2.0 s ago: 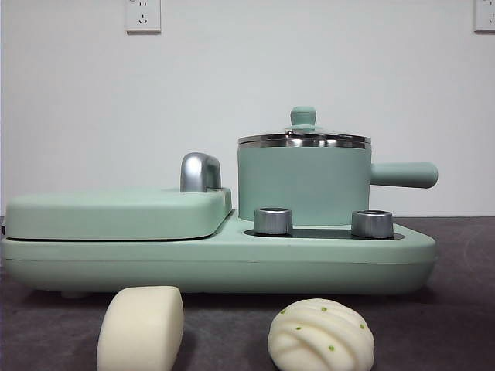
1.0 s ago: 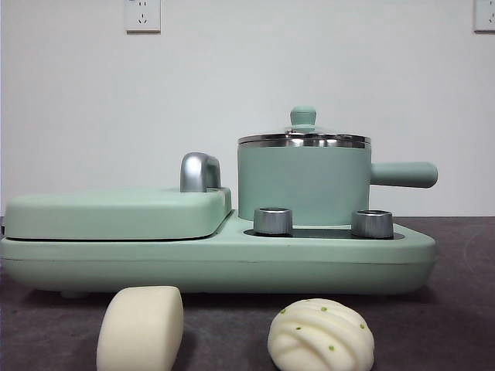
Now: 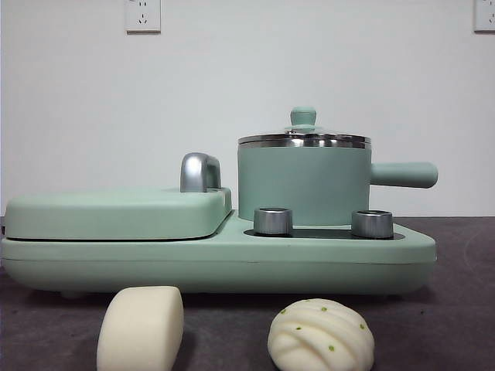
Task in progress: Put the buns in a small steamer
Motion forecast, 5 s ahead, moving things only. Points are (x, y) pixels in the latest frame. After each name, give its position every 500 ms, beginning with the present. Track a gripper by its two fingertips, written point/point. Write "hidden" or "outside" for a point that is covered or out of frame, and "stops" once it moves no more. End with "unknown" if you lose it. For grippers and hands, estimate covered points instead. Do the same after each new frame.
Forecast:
glass lid with green knob: (304, 133) (304, 133) (304, 133) (304, 133) (304, 133) (304, 133) (304, 133) (304, 133) (305, 133) (305, 131) (278, 88)
left gripper: outside (50, 15)/(44, 18) (99, 47)/(89, 53) (147, 6)/(128, 22) (232, 41)/(207, 56) (294, 66)/(268, 78) (323, 95)/(296, 104) (324, 113)/(300, 119) (320, 117)/(303, 121) (317, 115)/(304, 118) (292, 66)/(278, 71)
right gripper: outside (471, 14)/(477, 19) (437, 44)/(444, 48) (434, 44)/(451, 48) stops

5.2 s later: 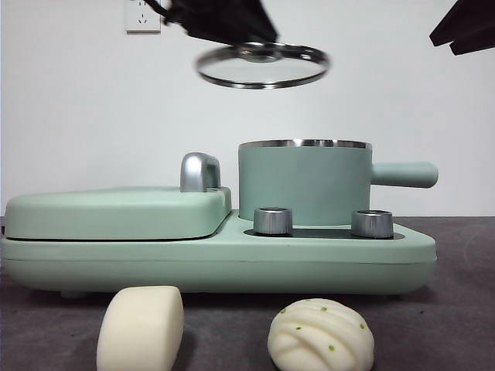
glass lid with green knob: (263, 63) (175, 76) (123, 86) (106, 89) (100, 90) (99, 90) (100, 89) stops
plain white bun: (141, 334) (141, 334) (141, 334) (141, 334) (141, 334) (142, 329) (158, 279) (273, 111) (302, 79) (291, 135) hidden
left gripper: (276, 37)/(263, 44) (194, 50)/(181, 56) (146, 62)/(133, 66) (131, 66)/(117, 69) (125, 68)/(111, 71) (124, 68)/(111, 71) (124, 67)/(111, 70) (124, 66)/(111, 70) stops
right gripper: (432, 41)/(452, 50) (400, 44)/(417, 56) (296, 91)/(317, 103) (192, 179)/(230, 177) (105, 277)/(165, 254) (129, 358)/(171, 326) (154, 278)/(201, 267) (267, 89)/(310, 111) (293, 63)/(328, 80) (279, 129)/(307, 135) (281, 162)/(313, 164)

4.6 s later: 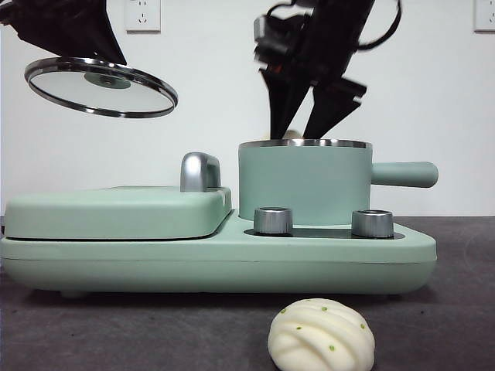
twisted bun with green flecks: (321, 340) (321, 340) (321, 340) (321, 340) (321, 340) (321, 340) (320, 341) (325, 295) (357, 105) (359, 58) (338, 104)
right gripper: (275, 147)/(302, 151) (283, 166)/(316, 168) (250, 75)/(291, 88) (226, 26)/(274, 46) (232, 73)/(286, 97) (256, 198)/(313, 197) (282, 314)/(340, 290) (309, 286)/(359, 273) (346, 81)/(389, 88) (350, 40)/(385, 42) (322, 122)/(351, 122)

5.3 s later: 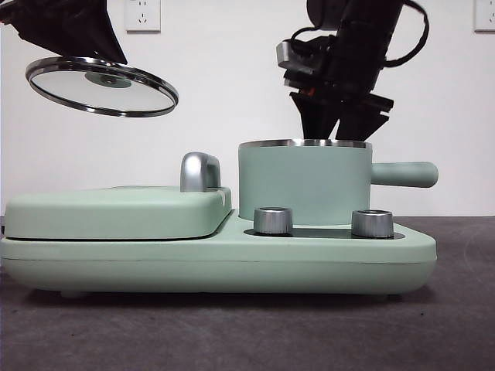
glass lid with green knob: (102, 86) (101, 88) (99, 90) (106, 87) (167, 68) (259, 92) (299, 116) (304, 126) (304, 132) stops
left gripper: (126, 63)/(113, 66) (125, 65)/(111, 69) (124, 67)/(111, 71) (130, 65)/(117, 68) (184, 42)/(170, 47) (271, 69)/(256, 76) (311, 94)/(297, 101) (316, 108)/(303, 113) (318, 116)/(305, 120) (320, 116)/(300, 121) (290, 69)/(254, 85)
right gripper: (316, 163)/(340, 164) (302, 107)/(335, 116) (352, 93)/(389, 102) (447, 80)/(489, 93) outside outside outside outside outside outside outside

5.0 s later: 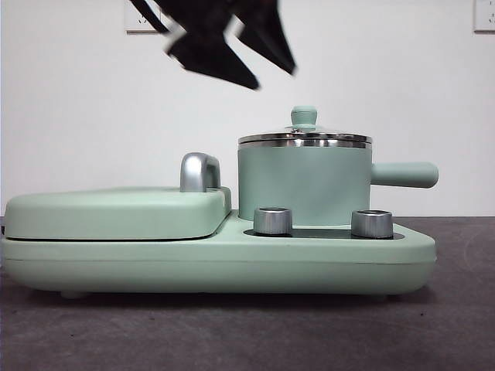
left gripper: (294, 71)/(258, 86) (196, 30)/(161, 54) (97, 29)/(61, 57) (61, 54)/(36, 73) (50, 58)/(44, 64) (46, 54)/(40, 60) outside outside outside outside outside
right gripper: outside (475, 35)/(493, 62) (376, 59)/(414, 83) (312, 62)/(343, 83) (321, 59)/(327, 65) (320, 58)/(325, 64) (319, 58)/(325, 64) (319, 58)/(325, 64) (331, 52)/(337, 58) (353, 42)/(360, 47) outside

